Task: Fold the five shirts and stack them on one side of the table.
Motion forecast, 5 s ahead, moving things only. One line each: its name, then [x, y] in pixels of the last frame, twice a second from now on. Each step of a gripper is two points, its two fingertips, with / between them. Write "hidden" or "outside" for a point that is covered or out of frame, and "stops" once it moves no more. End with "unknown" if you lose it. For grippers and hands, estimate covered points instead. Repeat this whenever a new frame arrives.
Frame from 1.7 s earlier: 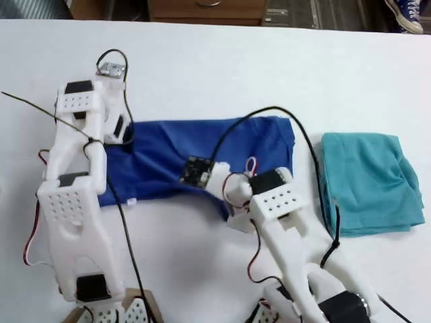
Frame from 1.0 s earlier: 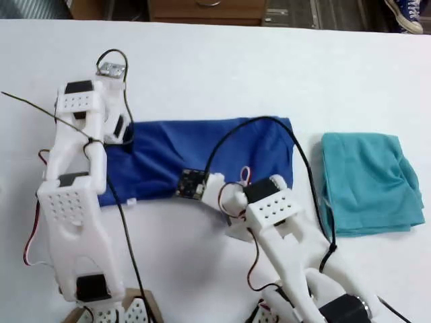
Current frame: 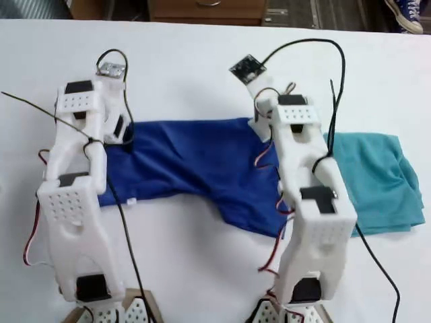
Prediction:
right gripper: [265, 139]/[271, 133] [267, 128]/[273, 123] [257, 142]/[262, 136] [242, 192]/[246, 184] [237, 227]/[240, 215] [230, 231]/[234, 216] [230, 225]/[234, 209] [229, 227]/[233, 211] [232, 221]/[235, 212] [232, 217]/[235, 210] [241, 186]/[244, 180]

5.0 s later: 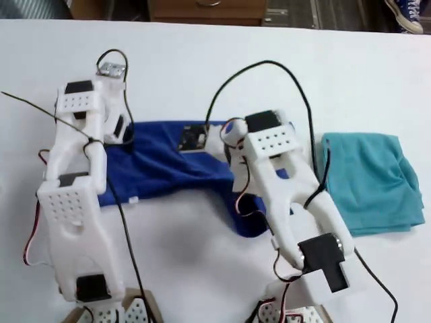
right gripper: [241, 186]/[244, 180] [231, 206]/[235, 196] [222, 226]/[227, 212] [220, 232]/[224, 216] [221, 229]/[226, 213] [217, 237]/[221, 221] [217, 232]/[220, 223] [216, 230]/[219, 223] [227, 210]/[230, 203] [244, 171]/[247, 164] [239, 163]/[241, 156]

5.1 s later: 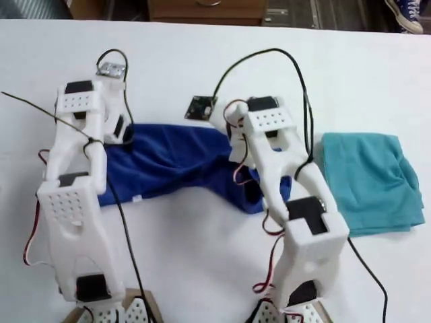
right gripper: [237, 161]/[240, 155] [236, 154]/[239, 147] [240, 156]/[243, 149] [244, 158]/[247, 151] [247, 159]/[251, 153] [250, 157]/[253, 151] [250, 147]/[254, 141] [252, 137]/[255, 131] [253, 140]/[257, 129] [258, 165]/[262, 152] [251, 193]/[253, 179]

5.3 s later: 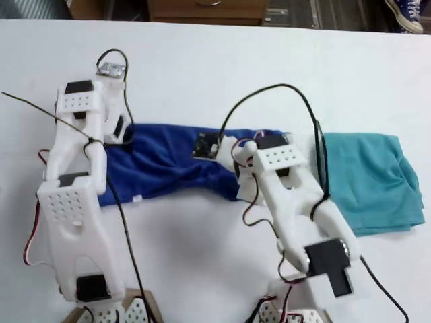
right gripper: [244, 193]/[247, 179] [241, 178]/[244, 164] [238, 168]/[241, 154] [235, 175]/[237, 161] [227, 166]/[229, 153] [218, 158]/[220, 145] [208, 160]/[209, 146] [201, 161]/[202, 147] [217, 155]/[219, 142] [240, 148]/[244, 137] [255, 147]/[260, 137]

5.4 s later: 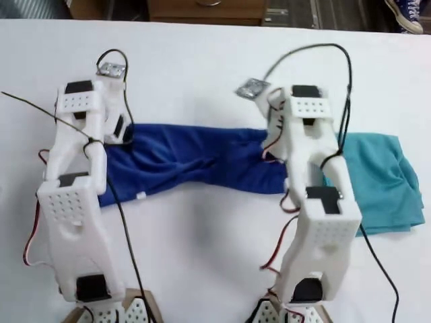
dark blue shirt: [195, 160] [195, 160] [195, 160] [195, 160] [195, 160] [195, 160] [193, 161] [166, 161] [149, 162] [170, 160] [189, 159]
left gripper: [120, 149]/[129, 151] [104, 147]/[116, 148] [87, 145]/[104, 146] [81, 159]/[100, 160] [85, 162]/[103, 162] [89, 163]/[106, 163] [95, 163]/[106, 164] [70, 162]/[77, 162] [68, 154]/[74, 153] [132, 140]/[139, 140] [193, 145]/[199, 148]
right gripper: [267, 147]/[273, 137] [264, 151]/[271, 140] [261, 155]/[269, 143] [258, 174]/[268, 162] [259, 178]/[269, 166] [265, 177]/[274, 165] [265, 177]/[274, 165] [265, 177]/[274, 165] [273, 175]/[282, 163] [292, 169]/[301, 160] [297, 167]/[305, 159]

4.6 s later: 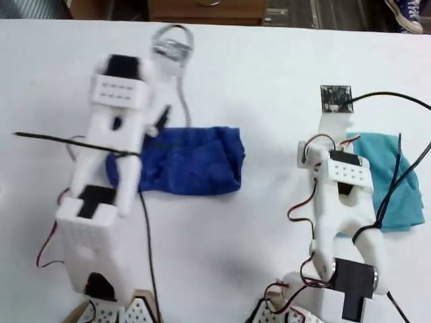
dark blue shirt: [174, 159] [190, 159] [194, 159] [195, 159] [195, 159] [195, 159] [195, 159] [194, 159] [194, 159] [192, 158] [190, 157]
left gripper: [145, 137]/[152, 137] [197, 145]/[203, 148] [213, 149]/[219, 152] [216, 150]/[224, 154] [205, 135]/[220, 140] [176, 126]/[194, 131] [139, 127]/[157, 129] [136, 129]/[155, 130] [134, 131]/[153, 131] [132, 129]/[150, 129] [129, 127]/[147, 125]
right gripper: [296, 168]/[304, 159] [298, 167]/[306, 159] [300, 167]/[308, 158] [300, 167]/[308, 158] [300, 167]/[308, 158] [283, 167]/[291, 157] [256, 168]/[263, 156] [234, 163]/[241, 151] [212, 159]/[218, 147] [200, 154]/[206, 143] [196, 151]/[203, 140]

